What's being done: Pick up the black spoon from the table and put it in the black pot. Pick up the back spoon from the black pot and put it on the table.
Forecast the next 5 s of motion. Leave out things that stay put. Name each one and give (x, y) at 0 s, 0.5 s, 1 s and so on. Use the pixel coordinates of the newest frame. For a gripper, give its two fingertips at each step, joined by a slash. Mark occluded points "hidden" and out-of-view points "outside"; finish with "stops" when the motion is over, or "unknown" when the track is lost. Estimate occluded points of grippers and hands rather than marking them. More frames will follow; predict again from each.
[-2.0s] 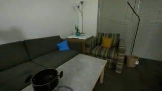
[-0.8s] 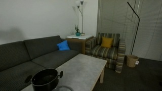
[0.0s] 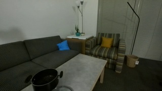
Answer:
gripper: outside outside outside outside outside outside outside outside outside (55, 5)/(41, 13) (59, 27)/(46, 32)

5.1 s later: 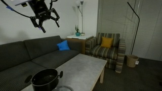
gripper: (59, 27)/(46, 32) (57, 28)/(44, 33) (48, 54)/(34, 57) (45, 73)/(31, 77) (45, 74)/(31, 78) (41, 89)/outside outside outside outside outside outside

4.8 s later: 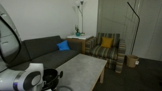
black spoon: hidden hidden hidden hidden hidden hidden hidden (33, 86) (38, 86) (41, 87) (38, 89)
gripper: outside outside outside outside outside outside outside (35, 84)/(30, 86) (44, 83)/(39, 85) (45, 88)/(41, 90) (40, 90)/outside

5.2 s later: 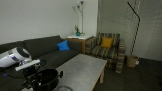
black spoon: (36, 89) (44, 85) (50, 80) (49, 81) (49, 81) (49, 81) (49, 81) (49, 81) (49, 81) (49, 81) (51, 83)
gripper: (40, 89)/outside (48, 83)/(44, 86) (55, 76)/(52, 77) (48, 72)/(40, 74) (48, 71)/(38, 74) (50, 71)/(39, 75) (56, 72)/(46, 76) (59, 74)/(49, 78) (59, 79)/(49, 84) (57, 84)/(47, 89) (54, 86)/(49, 89)

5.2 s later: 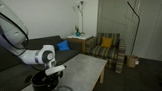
black spoon: (51, 84) (51, 84) (52, 82) (51, 82) (46, 86) hidden hidden hidden hidden hidden hidden
gripper: (53, 87)/(51, 88) (52, 87)/(52, 88) (54, 85)/(53, 86) (53, 84)/(52, 84) (47, 89)/(46, 89) outside outside outside outside outside outside

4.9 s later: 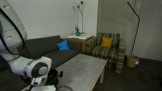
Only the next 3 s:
gripper: outside outside outside outside outside outside (47, 90)/outside

